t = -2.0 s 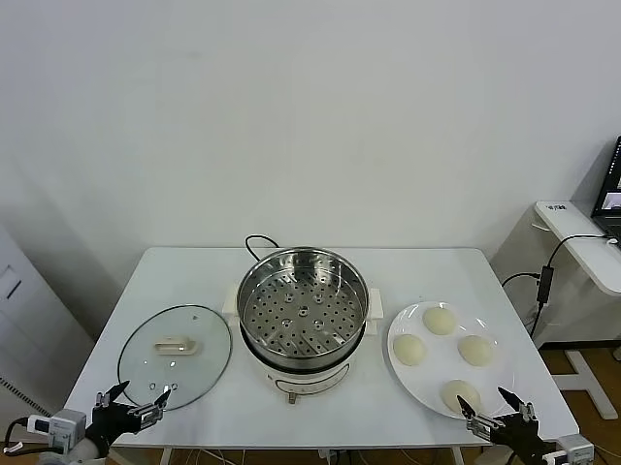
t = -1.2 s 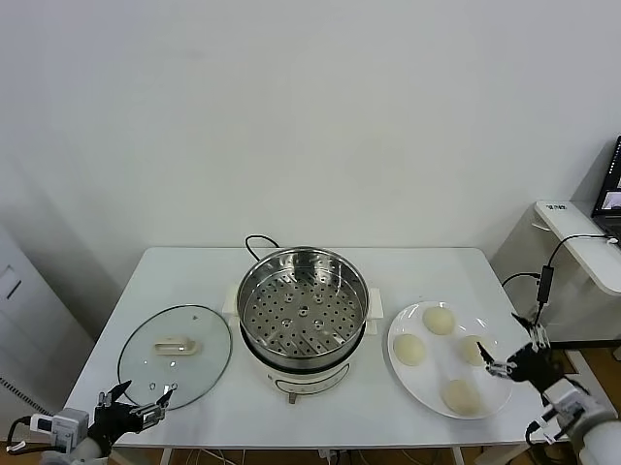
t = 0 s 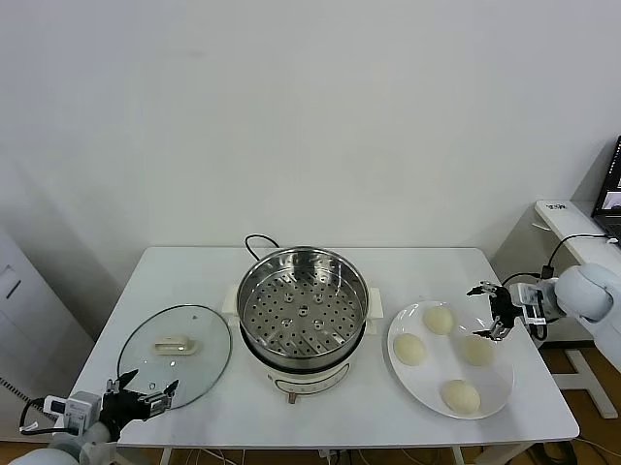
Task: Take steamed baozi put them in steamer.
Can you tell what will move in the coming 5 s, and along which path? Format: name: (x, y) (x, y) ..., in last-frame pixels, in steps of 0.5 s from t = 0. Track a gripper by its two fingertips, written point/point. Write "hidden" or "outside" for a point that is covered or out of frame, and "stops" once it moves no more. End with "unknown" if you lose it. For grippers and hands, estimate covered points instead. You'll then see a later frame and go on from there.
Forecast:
white baozi: (439, 320) (439, 320) (439, 320) (439, 320) (443, 309) (402, 244) (333, 245) (311, 264) (308, 277) stops
robot's right gripper: (471, 297)/(475, 332) (452, 303)/(460, 336) (438, 307)/(446, 336) (439, 314)/(444, 330) (439, 297)/(445, 312) (388, 236)/(399, 250) (323, 245)/(339, 254) (306, 267)/(322, 271) (300, 284)/(317, 286) (290, 275)/(325, 282) (338, 261)/(374, 278)

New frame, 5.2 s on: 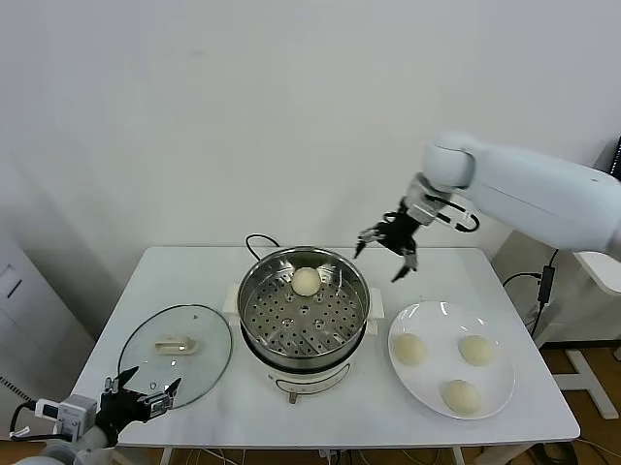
white baozi: (408, 349) (408, 349) (408, 349) (409, 349) (409, 348) (409, 324) (409, 283) (361, 271) (302, 265) (280, 293) (274, 305)
robot's right gripper: (367, 262)/(400, 288) (407, 292)/(426, 326) (412, 317)/(426, 351) (407, 334)/(419, 367) (408, 342)/(415, 365) (416, 330)/(421, 348) (409, 277)/(415, 295) (353, 253)/(357, 272) (303, 264)/(305, 282) (285, 291)/(286, 309) (279, 300)/(278, 320)

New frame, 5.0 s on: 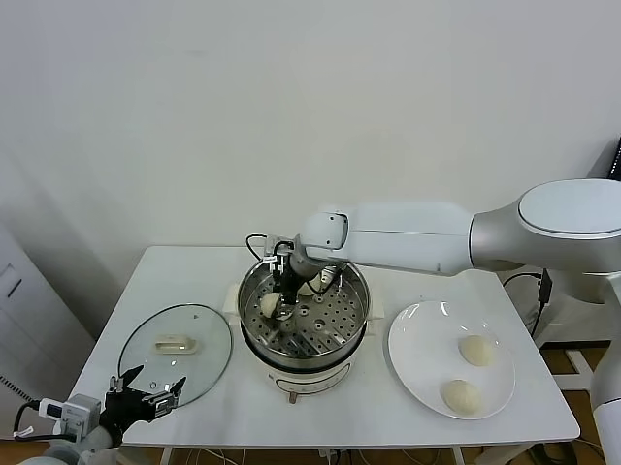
white baozi: (461, 396) (461, 396) (461, 396) (461, 396) (461, 396) (461, 396) (458, 388) (444, 348) (430, 308) (372, 272) (316, 288)
robot's right gripper: (279, 300)/(278, 320) (285, 281)/(284, 316) (364, 269)/(372, 304) (428, 312)/(443, 349) (442, 344)/(461, 381) (452, 365)/(472, 402) (456, 383)/(474, 417) (462, 392)/(472, 412) (443, 319)/(454, 337) (362, 253)/(375, 270) (297, 287)/(317, 296)

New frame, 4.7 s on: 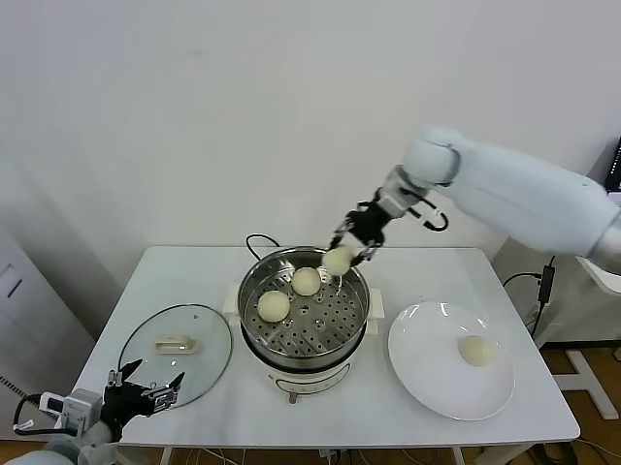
white baozi: (338, 260) (301, 306) (307, 333) (305, 338) stops
robot's right gripper: (328, 257)/(345, 271) (292, 307)/(314, 313) (296, 335)/(317, 336) (291, 346)/(323, 346) (301, 300)/(340, 310) (382, 249)/(413, 275) (461, 274)/(485, 305) (479, 307)/(499, 339) (474, 323)/(491, 355) (472, 333)/(488, 365) (473, 346)/(481, 362)

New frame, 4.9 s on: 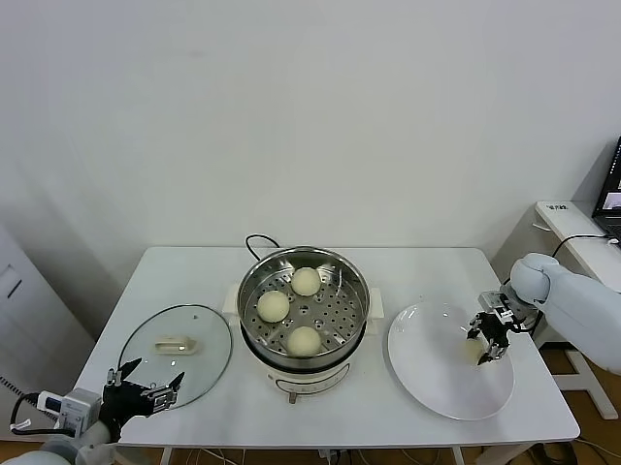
white baozi: (475, 350) (465, 321) (444, 289) (376, 271) (345, 279) (338, 295) (336, 308) stops
robot's left gripper: (139, 363)/(180, 374) (140, 362)/(180, 373) (140, 362)/(181, 374) (140, 363)/(181, 374) (140, 362)/(181, 373) (140, 361)/(180, 372) (138, 359)/(179, 370) (136, 357)/(177, 368) (132, 348)/(174, 357) (127, 337)/(168, 346) (103, 328)/(142, 346)
robot's right gripper: (472, 345)/(482, 364) (476, 331)/(484, 346) (439, 283)/(445, 299) (374, 266)/(377, 282) (349, 276)/(350, 293) (343, 292)/(343, 308) (341, 300)/(339, 325) (341, 266)/(334, 299) (361, 210)/(340, 236) (420, 206)/(388, 221) (468, 255)/(432, 259)

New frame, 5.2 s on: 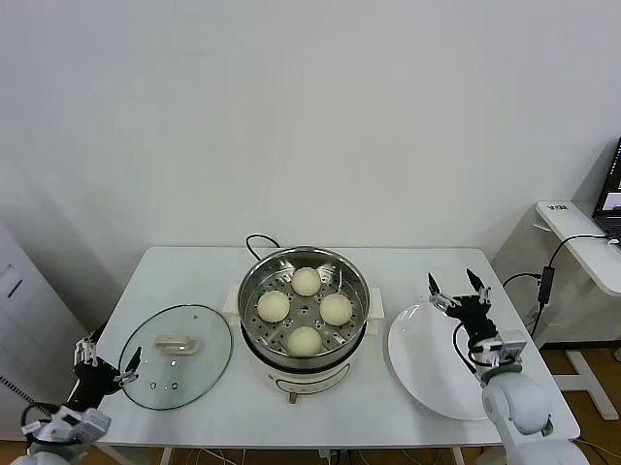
glass lid with cream handle: (175, 357) (175, 357) (175, 357) (175, 357) (171, 353) (153, 315) (170, 283) (222, 274) (265, 280) (287, 283) (299, 289)
robot's left gripper: (103, 326)/(138, 349) (136, 334)/(152, 359) (158, 328)/(166, 352) (171, 316)/(177, 338) (172, 317)/(174, 326) (153, 290)/(154, 291) (162, 247)/(163, 249) (218, 237)/(218, 240) (265, 248)/(265, 250) (286, 247)/(286, 250) (301, 255)/(301, 258)
robot's right gripper: (472, 274)/(436, 276) (481, 302)/(444, 300) (480, 314)/(443, 312) (484, 320)/(447, 318) (483, 322)/(446, 320) (486, 316)/(449, 315) (491, 311)/(453, 310) (499, 312)/(460, 310) (500, 312)/(461, 310) (501, 314)/(462, 312) (501, 317)/(462, 315)

